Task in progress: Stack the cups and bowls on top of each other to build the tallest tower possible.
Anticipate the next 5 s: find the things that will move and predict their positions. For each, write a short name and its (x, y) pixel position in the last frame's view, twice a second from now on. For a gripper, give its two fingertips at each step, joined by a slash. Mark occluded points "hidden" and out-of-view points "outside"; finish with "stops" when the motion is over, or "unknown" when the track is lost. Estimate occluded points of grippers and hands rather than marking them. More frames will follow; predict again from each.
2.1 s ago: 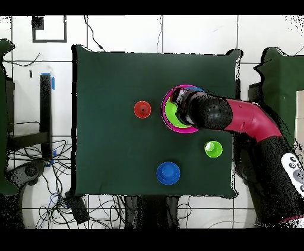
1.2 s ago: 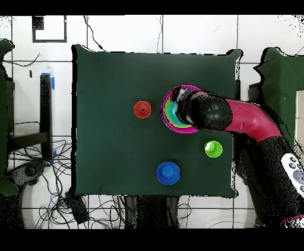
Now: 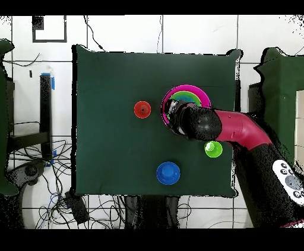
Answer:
gripper: (170, 102)/(179, 105) (170, 104)/(179, 107) (161, 107)/(170, 110) (151, 110)/(161, 113) (148, 118)/(159, 121) (146, 114)/(156, 117) (138, 112)/(147, 114) (135, 108)/(144, 111) (137, 106)/(146, 109) (138, 105)/(147, 108) (136, 104)/(144, 107)

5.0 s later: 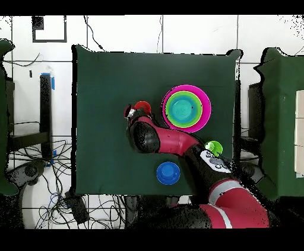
red cup: (143, 109) (143, 109) (143, 109) (143, 110) (145, 111) (151, 111) (154, 109) (157, 111) (160, 112) (171, 115) (191, 119)
gripper: (133, 104)/(142, 107) (130, 105)/(139, 109) (130, 107)/(138, 110) (133, 107)/(141, 110) (136, 108)/(140, 110) (144, 105)/(144, 105) (147, 102)/(147, 102) (150, 105)/(150, 105) (152, 106)/(152, 106) (163, 108)/(163, 108) (185, 113)/(185, 113)

